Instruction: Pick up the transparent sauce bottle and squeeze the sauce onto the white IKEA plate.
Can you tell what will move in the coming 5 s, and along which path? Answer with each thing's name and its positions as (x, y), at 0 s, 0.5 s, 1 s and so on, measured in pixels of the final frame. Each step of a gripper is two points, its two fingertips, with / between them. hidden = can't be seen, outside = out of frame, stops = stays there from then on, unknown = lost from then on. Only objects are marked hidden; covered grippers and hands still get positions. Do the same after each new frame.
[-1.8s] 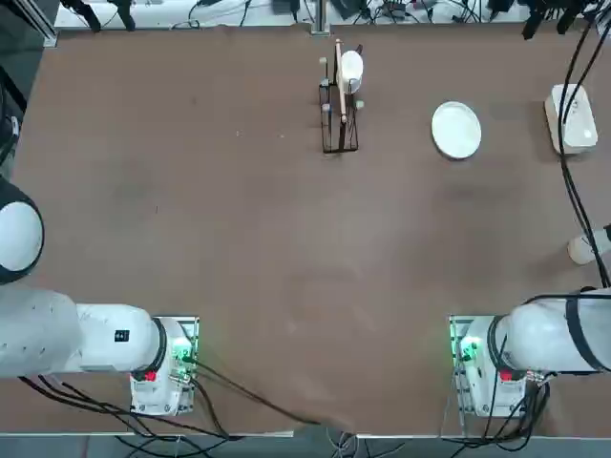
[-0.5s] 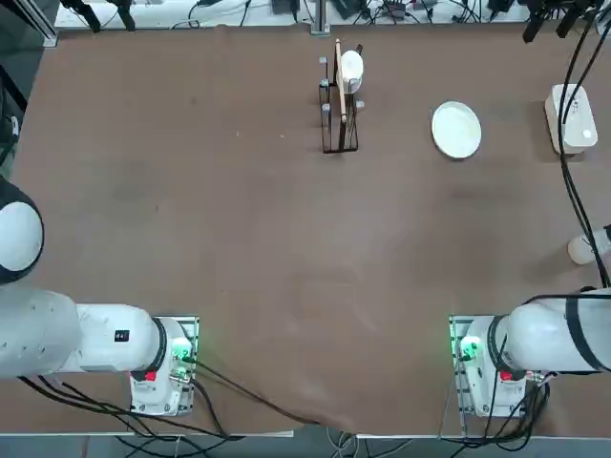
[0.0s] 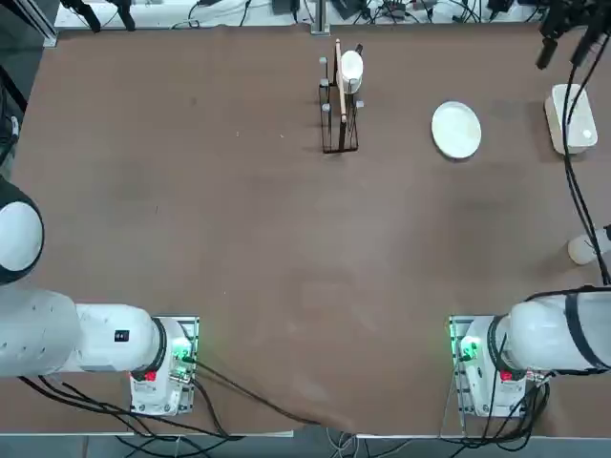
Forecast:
right gripper: (540, 68)/(576, 65) (568, 80)/(608, 84) (564, 108)/(591, 117) (560, 135)/(575, 151) (562, 164)/(564, 185) (586, 187)/(580, 211) (598, 202)/(588, 226) (601, 210)/(591, 234) (604, 218)/(592, 242) (608, 224)/(594, 249) (608, 228)/(596, 250)

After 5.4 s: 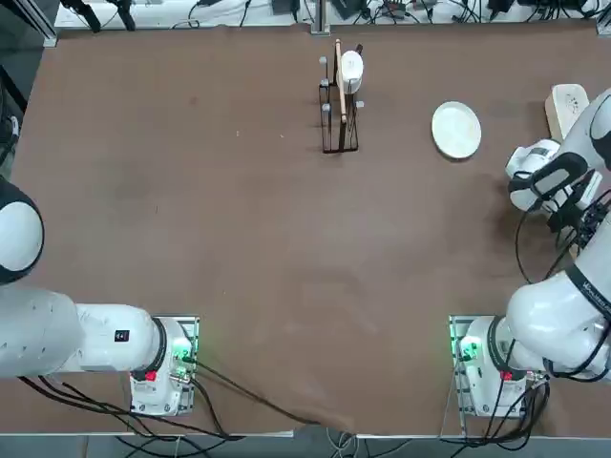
transparent sauce bottle: (591, 245) hidden hidden (551, 129) (512, 111) (474, 112) (435, 113) (426, 116) (424, 116) (424, 118) (426, 123)
right gripper: (606, 230)/(598, 248) (601, 195)/(595, 213) (592, 156)/(588, 174) (558, 114)/(558, 132) (516, 96)/(522, 114) (476, 98)/(486, 118) (436, 100)/(451, 121) (425, 103)/(436, 130) (421, 103)/(431, 132) (420, 103)/(428, 134) (423, 108)/(430, 140)

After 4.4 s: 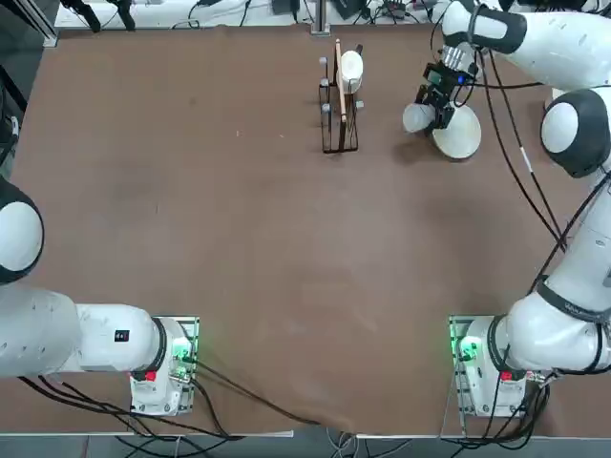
transparent sauce bottle: (423, 116) (425, 122) (428, 127) (436, 129) (446, 128) (456, 128) (455, 123) (449, 116) (435, 109) (423, 107) (425, 109)
right gripper: (419, 102)/(428, 133) (422, 107)/(429, 139) (425, 111)/(431, 144) (433, 112)/(438, 146) (443, 110)/(447, 147) (453, 109)/(456, 147) (453, 103)/(455, 141) (447, 97)/(449, 133) (434, 91)/(435, 127) (421, 90)/(422, 125) (424, 93)/(426, 128)

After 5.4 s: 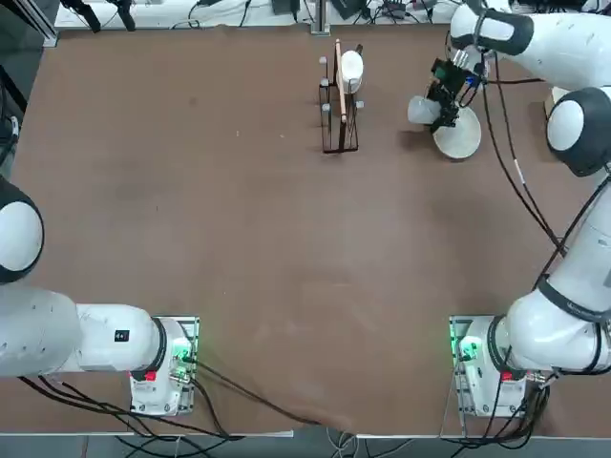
transparent sauce bottle: (429, 112) (436, 107) (442, 102) hidden hidden hidden (592, 198) (607, 250) hidden hidden (607, 261)
right gripper: (429, 96)/(432, 131) (439, 94)/(446, 121) (451, 88)/(463, 110) (474, 86)/(483, 106) (496, 84)/(503, 102) (544, 123)/(546, 141) (601, 176)/(597, 195) (609, 227)/(609, 246) (609, 248)/(609, 267) (609, 245)/(609, 266) (609, 241)/(609, 266)

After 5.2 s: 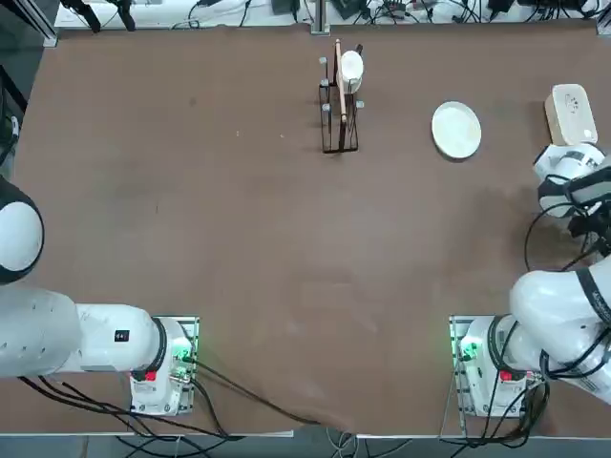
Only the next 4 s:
right gripper: (609, 239)/(609, 265) (607, 225)/(601, 249) (578, 178)/(571, 200) (547, 144)/(548, 163) (521, 117)/(532, 132) (503, 88)/(526, 101) (492, 73)/(522, 84) (515, 46)/(549, 59) (505, 33)/(539, 41)

